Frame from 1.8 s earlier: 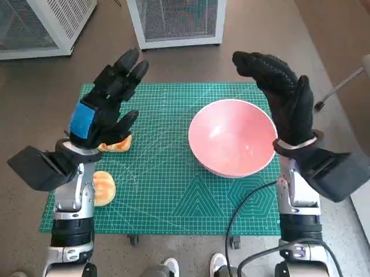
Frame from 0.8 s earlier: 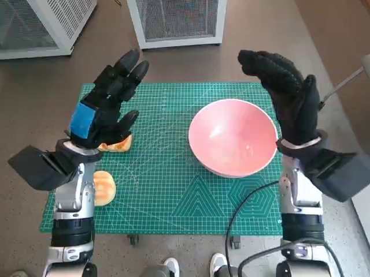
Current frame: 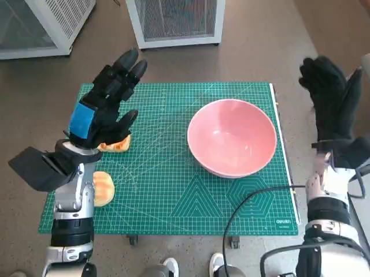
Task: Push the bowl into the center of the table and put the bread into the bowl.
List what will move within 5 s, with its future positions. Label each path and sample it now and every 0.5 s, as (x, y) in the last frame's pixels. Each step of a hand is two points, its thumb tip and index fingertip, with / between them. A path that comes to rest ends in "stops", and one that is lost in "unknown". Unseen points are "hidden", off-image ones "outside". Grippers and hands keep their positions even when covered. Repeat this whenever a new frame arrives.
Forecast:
pink bowl: (232, 138) (232, 138) (232, 138) (218, 144) (202, 146) (197, 145) (190, 147) stops
left robot hand: (136, 112)/(135, 51) (136, 111)/(135, 50) (135, 111)/(134, 50) (133, 111)/(131, 51) (132, 114)/(131, 54) (127, 114)/(126, 54) (127, 116)/(125, 56) (119, 117)/(114, 54) (98, 109)/(89, 42) (98, 111)/(86, 42) (92, 123)/(86, 51)
right robot hand: (360, 69)/(321, 58) (328, 84)/(298, 80) (298, 96)/(274, 98) (275, 100)/(251, 103) (261, 93)/(236, 95) (256, 89)/(232, 92) (248, 90)/(224, 92) (260, 77)/(235, 79) (302, 50)/(259, 32) (313, 72)/(238, 46) (315, 75)/(240, 50)

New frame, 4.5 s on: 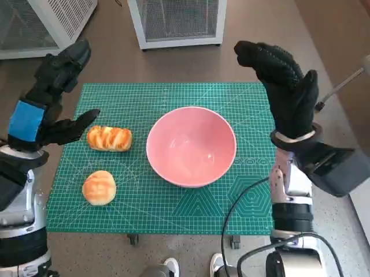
left robot hand: (98, 111)/(86, 42) (92, 123)/(86, 51) (90, 136)/(93, 66) (95, 148)/(105, 84) (106, 153)/(118, 98) (111, 152)/(121, 103) (116, 153)/(124, 110) (114, 157)/(121, 119) (112, 154)/(119, 123) (109, 152)/(118, 123) (108, 145)/(116, 113)
right robot hand: (313, 72)/(238, 46) (315, 75)/(240, 50) (316, 77)/(242, 52) (317, 77)/(243, 52) (316, 76)/(242, 53) (316, 75)/(242, 53) (316, 74)/(242, 52) (318, 75)/(242, 52) (319, 76)/(242, 52) stops

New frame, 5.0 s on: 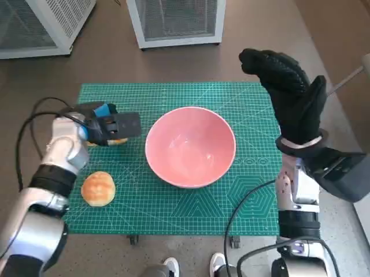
long bread loaf: (107, 132) (107, 109) (133, 112) (174, 130) (184, 139) (187, 145) (191, 147) (195, 145) stops
left robot hand: (108, 145)/(116, 113) (108, 125)/(120, 91) (130, 128)/(149, 94) (167, 145)/(194, 114) (171, 150)/(203, 111) (168, 153)/(201, 103) (149, 154)/(179, 89) (101, 158)/(117, 82) (80, 174)/(90, 102) (90, 191)/(104, 128) (93, 201)/(108, 143)
right robot hand: (321, 77)/(243, 53) (322, 77)/(243, 54) (322, 78)/(243, 55) (323, 79)/(243, 56) (324, 81)/(244, 58) (326, 83)/(245, 59) (325, 85)/(245, 61) (324, 86)/(245, 61) (322, 86)/(244, 62) (319, 86)/(242, 63) (322, 85)/(244, 63)

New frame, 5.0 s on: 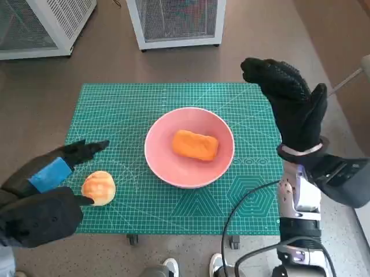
round bread bun: (99, 188) (99, 188) (99, 188) (99, 188) (99, 188) (99, 188) (100, 187) (99, 186) (101, 177) (112, 158) (149, 142)
left robot hand: (93, 201)/(108, 143) (95, 211)/(112, 155) (96, 211)/(111, 163) (98, 208)/(108, 168) (101, 206)/(106, 167) (102, 204)/(109, 168) (101, 202)/(110, 170) (99, 200)/(111, 170) (97, 190)/(113, 161) (102, 171)/(125, 140) (139, 155)/(164, 124)

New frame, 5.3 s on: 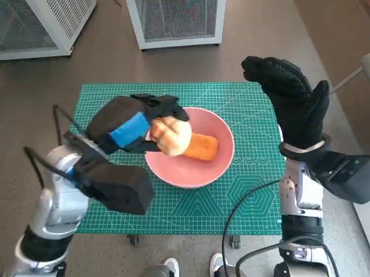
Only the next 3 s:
round bread bun: (171, 136) (190, 139) (191, 153) (190, 171) stops
left robot hand: (161, 147)/(187, 118) (178, 150)/(207, 121) (180, 154)/(208, 115) (176, 149)/(197, 96) (167, 131)/(172, 68) (150, 115)/(140, 49) (139, 110)/(126, 45)

